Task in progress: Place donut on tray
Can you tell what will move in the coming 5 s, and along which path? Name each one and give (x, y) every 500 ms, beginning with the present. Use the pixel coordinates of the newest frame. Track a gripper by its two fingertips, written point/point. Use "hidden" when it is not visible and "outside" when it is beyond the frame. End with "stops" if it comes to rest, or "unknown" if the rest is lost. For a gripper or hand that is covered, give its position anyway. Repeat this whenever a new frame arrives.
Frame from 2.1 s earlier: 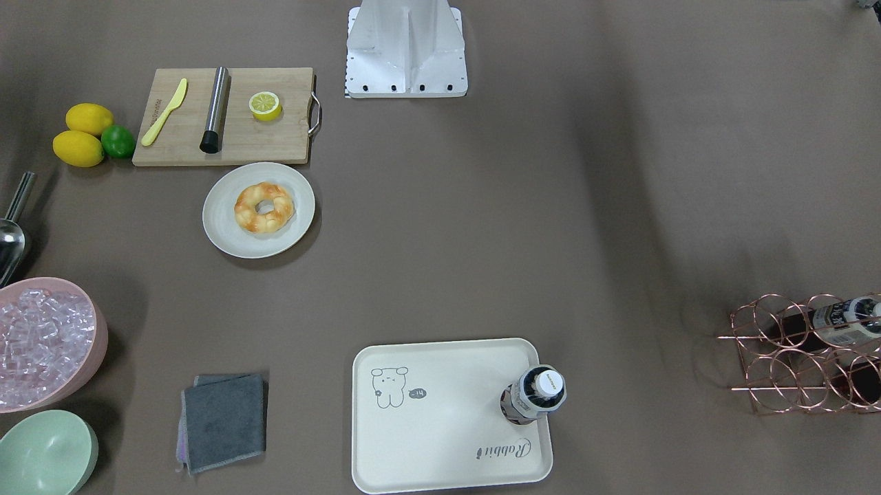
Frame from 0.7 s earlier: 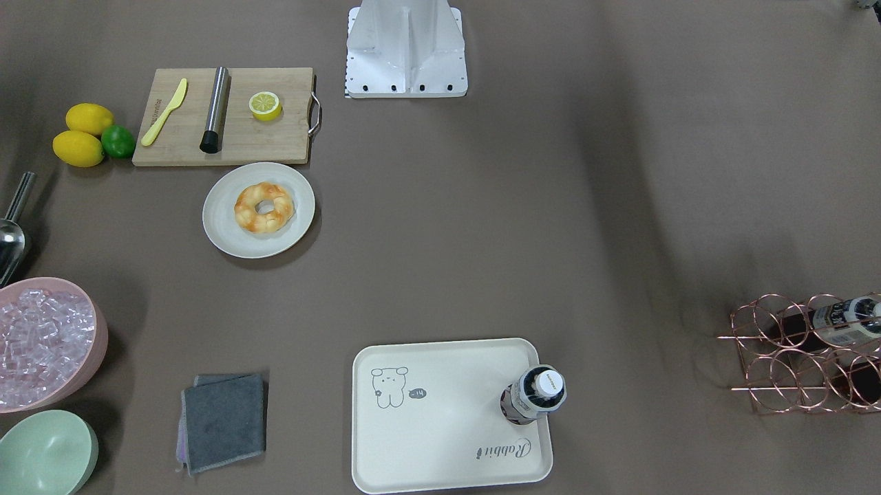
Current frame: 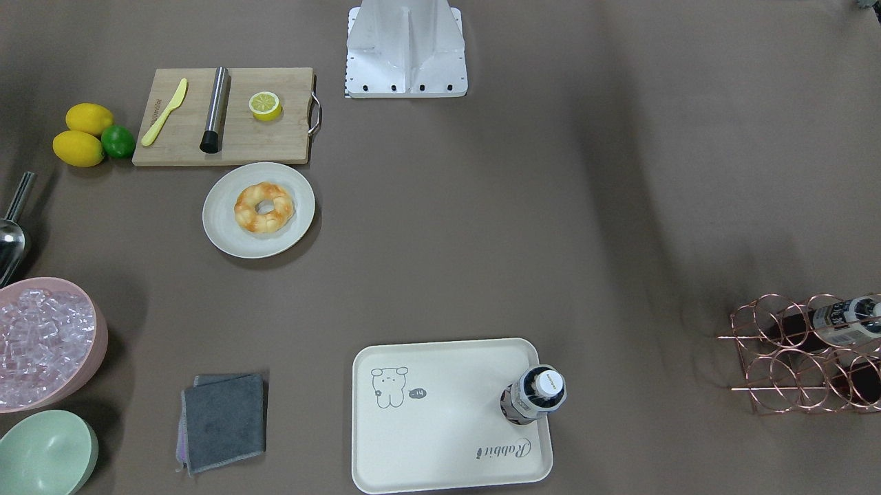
black robot gripper: outside outside outside outside outside outside outside outside (103, 206)/(100, 213) (165, 206)/(161, 215) (228, 206)/(223, 217)

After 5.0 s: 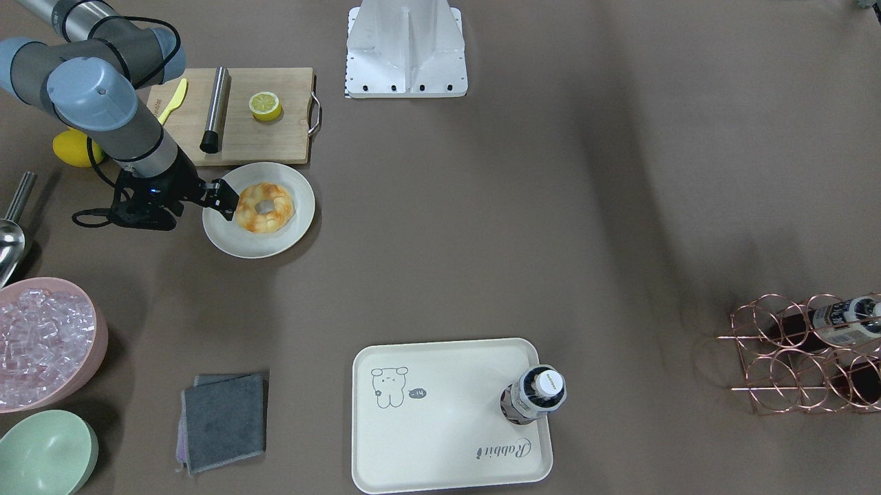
white round plate: (259, 210) (259, 214) (259, 218) (260, 221) (272, 223) (291, 234) (339, 280) (387, 325) (411, 362) (417, 392) (424, 417)
golden glazed donut: (264, 208) (265, 212) (266, 216) (268, 220) (279, 222) (298, 234) (346, 280) (393, 325) (418, 362) (423, 392) (430, 417)
black robot gripper: (234, 206)/(229, 217) (231, 208)/(226, 217) (228, 209)/(223, 216) (226, 210)/(221, 215) (231, 204)/(227, 210) (246, 209)/(242, 215) (295, 251)/(290, 257) (343, 292)/(338, 298) (371, 325)/(366, 330) (383, 350)/(377, 356) (395, 371)/(389, 376)

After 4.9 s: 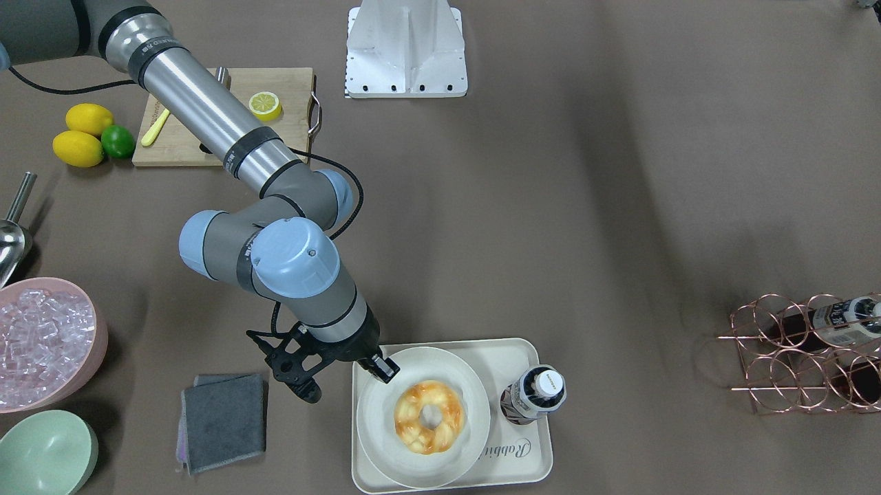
black robot gripper: (392, 371)/(387, 377) (405, 368)/(399, 375) (394, 354)/(387, 363) (346, 325)/(340, 336) (267, 295)/(260, 307) (104, 264)/(100, 272) outside outside outside outside outside

